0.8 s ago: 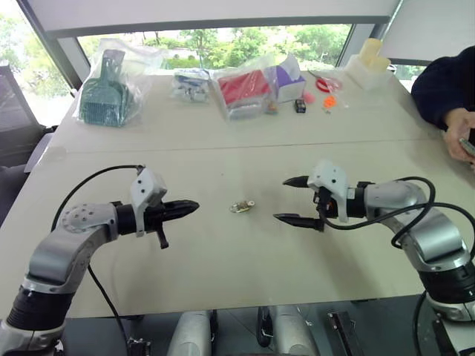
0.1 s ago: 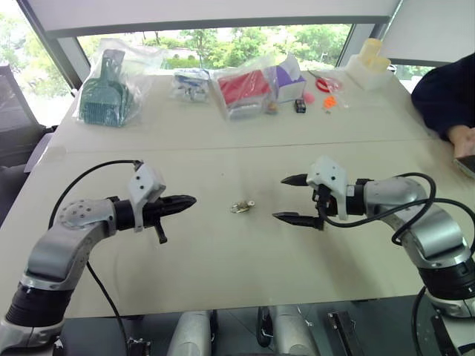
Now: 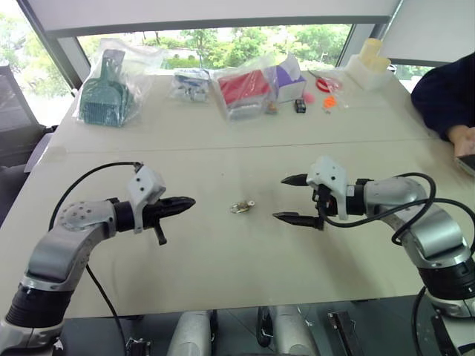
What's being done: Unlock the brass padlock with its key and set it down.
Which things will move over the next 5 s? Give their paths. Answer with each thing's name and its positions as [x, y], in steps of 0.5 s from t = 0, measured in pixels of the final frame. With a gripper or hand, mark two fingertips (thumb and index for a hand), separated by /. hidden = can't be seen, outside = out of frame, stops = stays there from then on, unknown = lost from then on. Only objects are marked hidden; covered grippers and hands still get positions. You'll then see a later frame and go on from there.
brass padlock: [240, 207] [240, 207] [237, 206] [235, 204] [226, 197] [215, 177] [218, 172] [219, 175] [218, 179] [218, 174] [217, 172]
small silver key: [250, 204] [250, 204] [247, 203] [245, 201] [236, 195] [227, 175] [231, 171] [231, 175] [230, 181] [230, 174] [230, 173]
left gripper: [194, 200]/[196, 202] [200, 193]/[204, 200] [214, 194]/[218, 202] [227, 195]/[231, 204] [232, 192]/[235, 201] [222, 171]/[224, 181] [226, 165]/[228, 176] [227, 169]/[228, 180] [226, 174]/[227, 186] [225, 167]/[228, 178] [225, 165]/[227, 177]
right gripper: [281, 182]/[272, 214] [280, 181]/[271, 214] [281, 179]/[270, 212] [282, 177]/[268, 210] [276, 170]/[261, 203] [248, 149]/[239, 185] [234, 155]/[231, 176] [230, 168]/[230, 176] [228, 179]/[229, 182] [223, 156]/[225, 184] [222, 161]/[223, 179]
human hand: [471, 148]/[460, 159] [471, 147]/[456, 156] [470, 143]/[455, 155] [469, 139]/[453, 154] [470, 138]/[453, 154] [472, 142]/[456, 156] [471, 141]/[455, 155] [471, 143]/[454, 154] [471, 147]/[453, 154] [468, 140]/[450, 154] [471, 145]/[451, 155]

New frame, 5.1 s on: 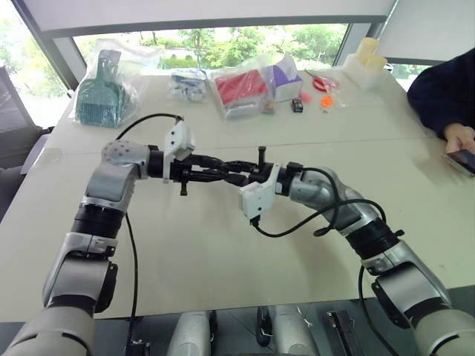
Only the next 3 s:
brass padlock: [217, 171] [215, 172] [216, 170] [217, 169] [217, 168] [229, 170] [245, 177]
small silver key: [229, 173] [229, 173] [230, 171] [230, 170] [231, 168] [241, 172] [255, 179]
left gripper: [224, 164]/[226, 177] [225, 159]/[228, 181] [220, 160]/[225, 184] [216, 166]/[219, 180] [212, 173]/[214, 176] [205, 175]/[206, 178] [197, 180]/[198, 182]
right gripper: [222, 164]/[222, 177] [217, 166]/[218, 175] [217, 165]/[219, 173] [218, 164]/[219, 172] [219, 163]/[220, 171] [229, 168]/[229, 175] [243, 176]/[243, 182]

